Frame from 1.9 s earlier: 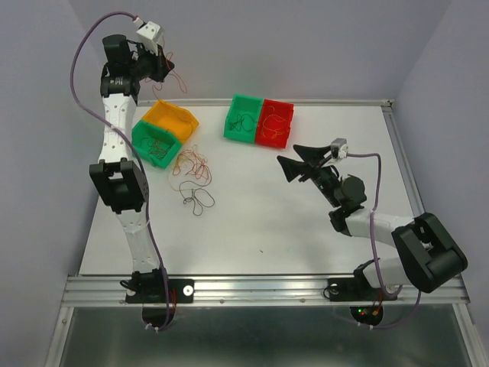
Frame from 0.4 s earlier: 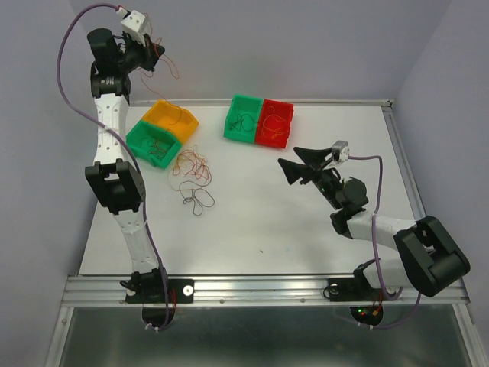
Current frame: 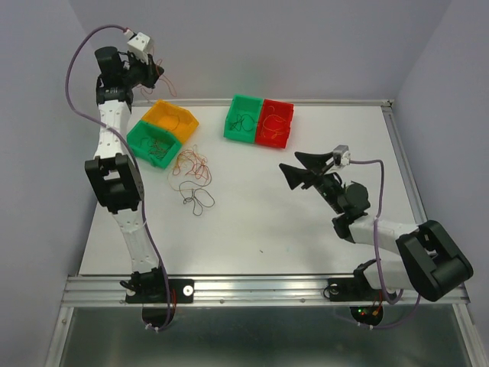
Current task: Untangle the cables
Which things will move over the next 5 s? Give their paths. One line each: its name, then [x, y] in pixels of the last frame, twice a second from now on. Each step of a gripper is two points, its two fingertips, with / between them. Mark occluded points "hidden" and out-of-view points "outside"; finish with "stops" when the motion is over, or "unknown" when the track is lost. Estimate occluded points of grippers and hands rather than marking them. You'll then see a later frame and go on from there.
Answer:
thin red cable: [162, 96] [165, 114] [174, 124] stops
robot's left gripper: [163, 69]/[163, 69] [164, 99]/[164, 99] [176, 118]/[176, 118] [170, 125]/[170, 125] [168, 122]/[174, 126] [164, 112]/[172, 118] [164, 114]/[169, 117] [163, 115]/[172, 124] [163, 110]/[171, 120] [172, 118]/[174, 120] [172, 120]/[172, 120]
robot's right gripper: [280, 163]/[294, 152] [282, 167]/[295, 157] [282, 172]/[295, 162] [282, 173]/[295, 163] [282, 173]/[295, 164] [281, 175]/[293, 166] stops

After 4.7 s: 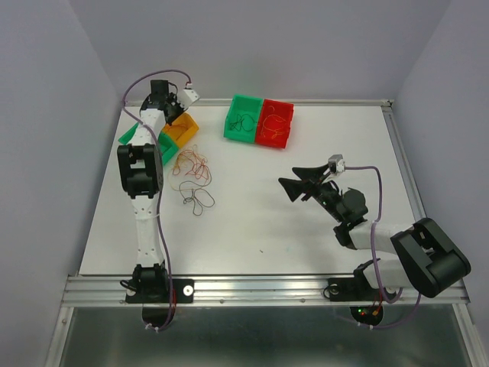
robot's left gripper: [172, 117]/[172, 117] [169, 114]/[169, 114] [162, 101]/[162, 101] [166, 113]/[166, 113] [169, 128]/[169, 128] [166, 118]/[166, 118] [163, 128]/[163, 128] [160, 131]/[160, 131] [159, 126]/[159, 126] [172, 124]/[172, 124] [172, 124]/[172, 124]

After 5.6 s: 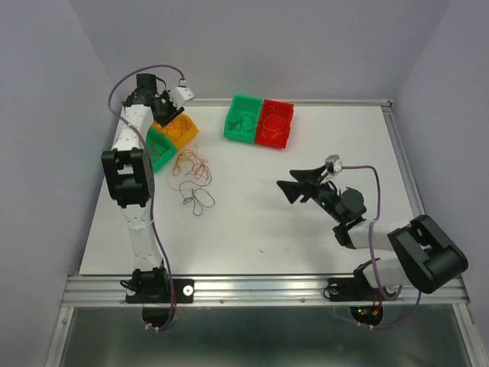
thin black cable: [196, 197] [196, 197] [196, 197] [196, 197] [195, 196] [203, 179] [211, 159] [216, 144] [219, 138] [227, 131] [261, 96]
green plastic bin: [151, 148] [156, 150] [153, 147] [153, 147] [153, 148] [152, 148] [150, 147] [146, 144] stops
robot's left gripper: [167, 114]/[172, 121] [175, 128]/[181, 138] [167, 144]/[180, 153] [148, 139]/[167, 147] [147, 139]/[167, 146] [148, 139]/[167, 146] [151, 139]/[170, 148] [180, 156]/[193, 166] [192, 159]/[201, 166] [194, 160]/[194, 160] [187, 160]/[187, 160]
robot's right gripper: [277, 180]/[289, 171] [259, 166]/[269, 156] [208, 186]/[220, 173] [195, 201]/[204, 188] [193, 199]/[195, 195] [201, 187]/[201, 187] [215, 155]/[215, 155] [214, 141]/[214, 141] [218, 133]/[218, 133] [228, 122]/[228, 122] [258, 98]/[258, 98]

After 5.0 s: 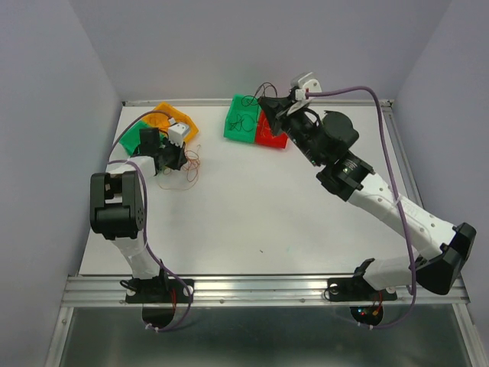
thin black cable: [261, 96] [252, 93] [245, 93] [244, 107] [243, 115] [240, 115] [241, 116] [242, 118] stops
thin red cable: [188, 163] [189, 165] [189, 166] [189, 167] [189, 167] [189, 167] [190, 168] [193, 168] [196, 168] [204, 160] [216, 155]
thin yellow cable: [182, 169] [184, 170] [186, 171] [186, 171] [186, 171] [186, 171] [188, 171] [189, 174] [191, 177] [208, 183] [222, 182]
robot's left gripper: [187, 160]/[187, 160] [187, 156]/[187, 156] [188, 157]/[188, 157] [188, 157]/[188, 157] [188, 157]/[188, 157] [188, 158]/[188, 158] [188, 158]/[188, 158] [190, 158]/[190, 158] [194, 157]/[194, 157] [206, 147]/[206, 147] [213, 139]/[213, 139]
robot's right gripper: [258, 98]/[258, 98] [246, 95]/[246, 95] [249, 82]/[249, 82] [247, 101]/[247, 101] [244, 112]/[244, 112] [238, 108]/[238, 108] [236, 108]/[236, 108] [240, 113]/[247, 112] [238, 119]/[250, 114] [232, 174]/[239, 159] [229, 188]/[230, 168]

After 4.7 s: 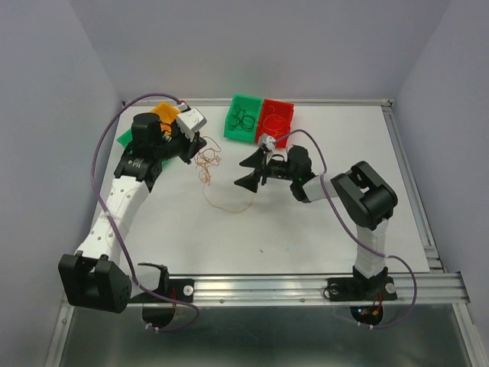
thin red cable: [207, 155] [217, 153] [220, 150] [218, 145] [207, 141] [198, 138] [202, 120] [202, 154] stops
thin yellow cable: [216, 185] [223, 181] [224, 178] [224, 178] [226, 181] [242, 179] [285, 155] [306, 176] [285, 178] [260, 176] [256, 179]
robot's left gripper: [207, 142]/[207, 142] [216, 138]/[216, 138] [218, 131]/[218, 131] [217, 125]/[217, 125] [204, 111]/[204, 111] [145, 87]/[145, 87] [93, 83]/[93, 83] [71, 87]/[71, 87] [126, 91]/[126, 91] [170, 105]/[170, 105] [172, 108]/[172, 108]
robot's right gripper: [234, 183]/[238, 166] [223, 195]/[224, 176] [216, 200]/[217, 186] [213, 196]/[213, 196] [222, 203]/[222, 203] [257, 196]/[257, 196] [312, 157]/[312, 157] [332, 159]/[332, 159] [301, 165]/[312, 163] [248, 173]/[254, 158] [216, 173]/[219, 157]

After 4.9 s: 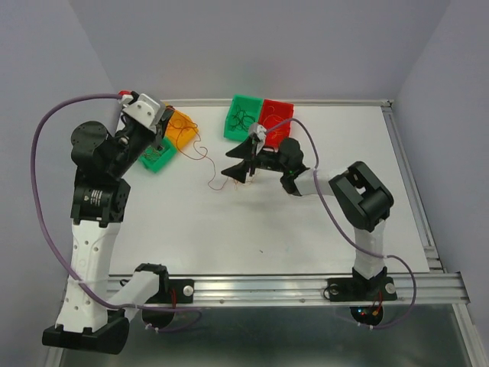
thin red cable: [201, 154] [200, 154] [213, 143] [228, 144] [233, 114] [237, 90] [239, 85] [227, 104] [220, 116] [223, 119] [213, 111]
thin yellow cable: [256, 179] [256, 181] [260, 183] [261, 190] [265, 176] [268, 166] stops
green plastic bin: [152, 148] [152, 148] [150, 147] [145, 143] [145, 142] [144, 141] [145, 142] [149, 145] [151, 147] stops
robot's left gripper: [173, 107]/[173, 107] [170, 109]/[170, 109] [189, 110]/[189, 110] [197, 124]/[211, 133] [207, 137]/[219, 149] [216, 137]/[228, 149] [215, 127]/[227, 138] [195, 84]/[213, 103] [202, 74]/[217, 94] [224, 77]/[224, 77] [218, 81]/[218, 81]
robot's right gripper: [221, 172]/[225, 156] [207, 169]/[208, 168] [212, 132]/[212, 132] [224, 86]/[224, 86] [241, 29]/[241, 29] [241, 20]/[241, 20] [246, 20]/[246, 20] [227, 39]/[227, 39] [218, 60]/[218, 60] [217, 59]/[217, 59] [233, 103]/[246, 93]

